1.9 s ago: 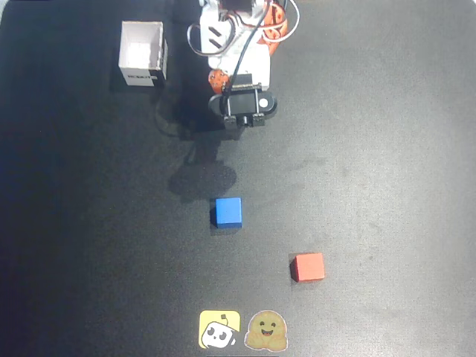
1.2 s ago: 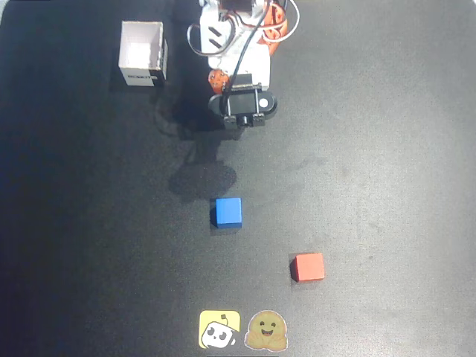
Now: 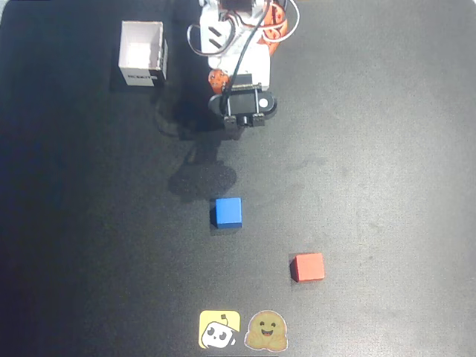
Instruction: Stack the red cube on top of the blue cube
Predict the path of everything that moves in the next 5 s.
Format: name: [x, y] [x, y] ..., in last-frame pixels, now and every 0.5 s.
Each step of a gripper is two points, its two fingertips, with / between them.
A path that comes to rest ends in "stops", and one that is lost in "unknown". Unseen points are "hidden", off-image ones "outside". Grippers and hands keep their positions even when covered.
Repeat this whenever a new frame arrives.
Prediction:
red cube: [309, 267] [309, 267] [309, 267] [309, 267] [309, 267] [309, 267] [309, 267] [309, 267] [311, 265] [299, 250] hidden
gripper: [242, 118]/[242, 118] [242, 119]/[242, 119] [259, 132]/[259, 132] [308, 173]/[308, 173] [320, 214]/[320, 214] [318, 252]/[318, 252] [327, 265]/[297, 272] [332, 269]/[299, 277] [334, 266]/[302, 273] [323, 259]/[307, 260] [279, 220]/[263, 220]

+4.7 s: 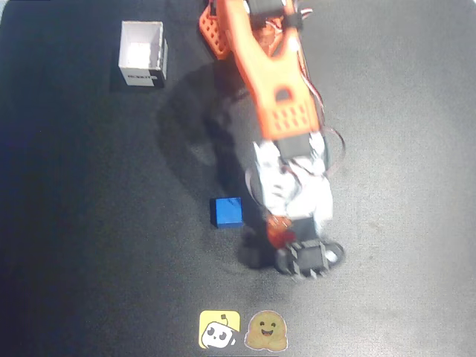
gripper: [306, 244]/[291, 245] [254, 206]/[238, 205] [233, 194]/[218, 192] [239, 193]/[223, 191] [242, 193]/[226, 190] [241, 206]/[225, 204] [241, 209]/[225, 207] [242, 212]/[226, 210] [242, 213]/[226, 211] [242, 211]/[224, 208] [242, 207]/[205, 203]

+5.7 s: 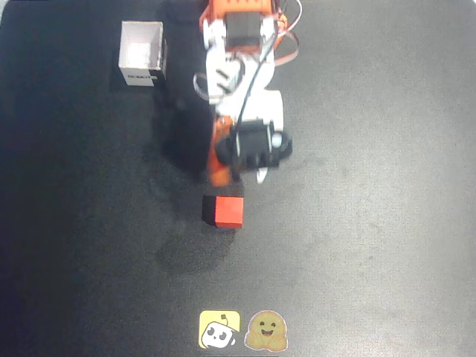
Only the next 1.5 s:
gripper: [256, 182]/[234, 182] [246, 142]/[246, 142] [244, 132]/[244, 132] [243, 117]/[243, 117]

